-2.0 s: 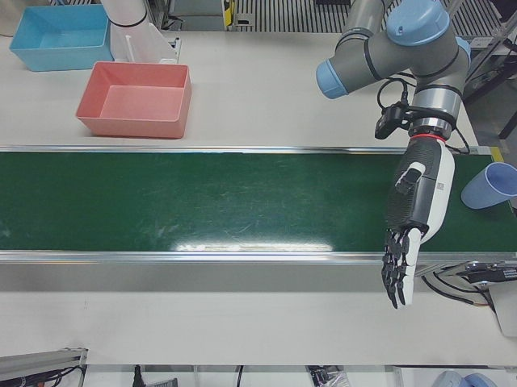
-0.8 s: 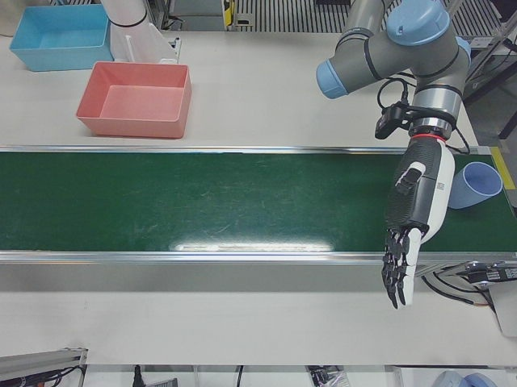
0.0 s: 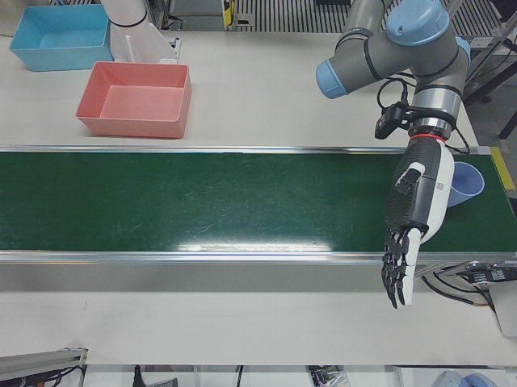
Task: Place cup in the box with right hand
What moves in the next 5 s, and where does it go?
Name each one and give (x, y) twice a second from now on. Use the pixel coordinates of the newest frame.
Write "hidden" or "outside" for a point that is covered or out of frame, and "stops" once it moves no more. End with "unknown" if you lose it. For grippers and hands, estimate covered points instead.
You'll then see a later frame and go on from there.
blue plastic cup: (456, 185) (445, 185) (434, 185) (423, 185) (413, 185) (402, 185) (391, 185) (381, 185) (372, 184) (363, 184) (350, 184)

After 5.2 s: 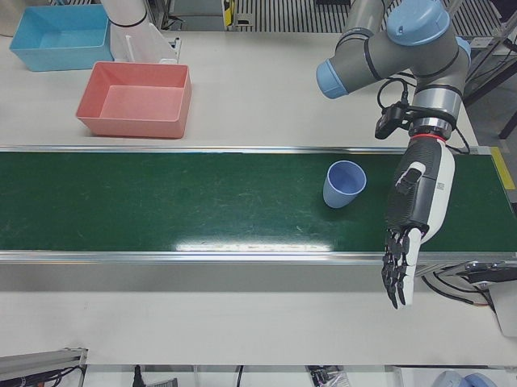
blue plastic cup: (344, 184) (333, 184) (322, 184) (314, 184) (307, 184) (295, 184) (282, 183) (270, 183) (258, 183) (247, 183) (238, 183)

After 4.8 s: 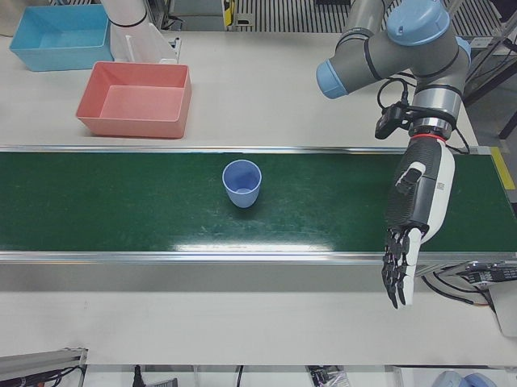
blue plastic cup: (242, 183) (235, 183) (222, 183) (209, 183) (196, 183) (186, 183) (177, 183) (166, 183) (154, 183) (141, 182) (132, 182)

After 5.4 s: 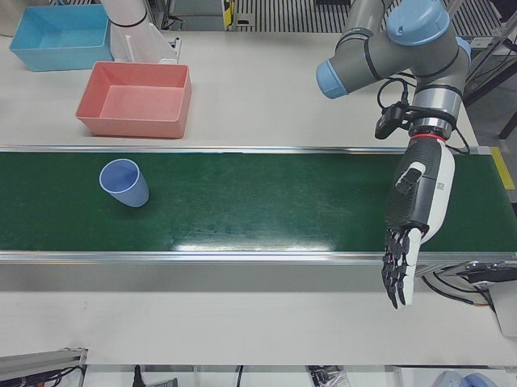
blue plastic cup: (124, 182) (115, 182) (106, 182) (96, 182) (87, 182) (77, 182) (62, 182) (50, 182) (40, 182) (30, 182) (19, 181)

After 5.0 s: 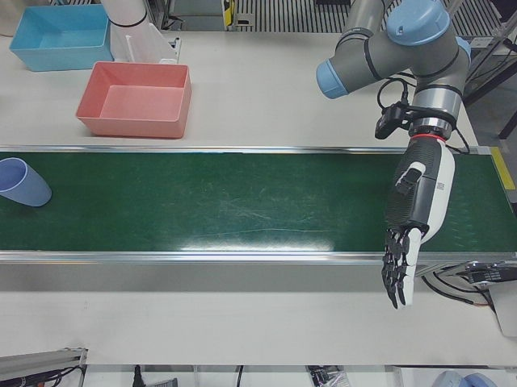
blue plastic cup: (19, 181) (13, 182) (8, 183) (2, 184) hidden hidden hidden hidden hidden hidden hidden

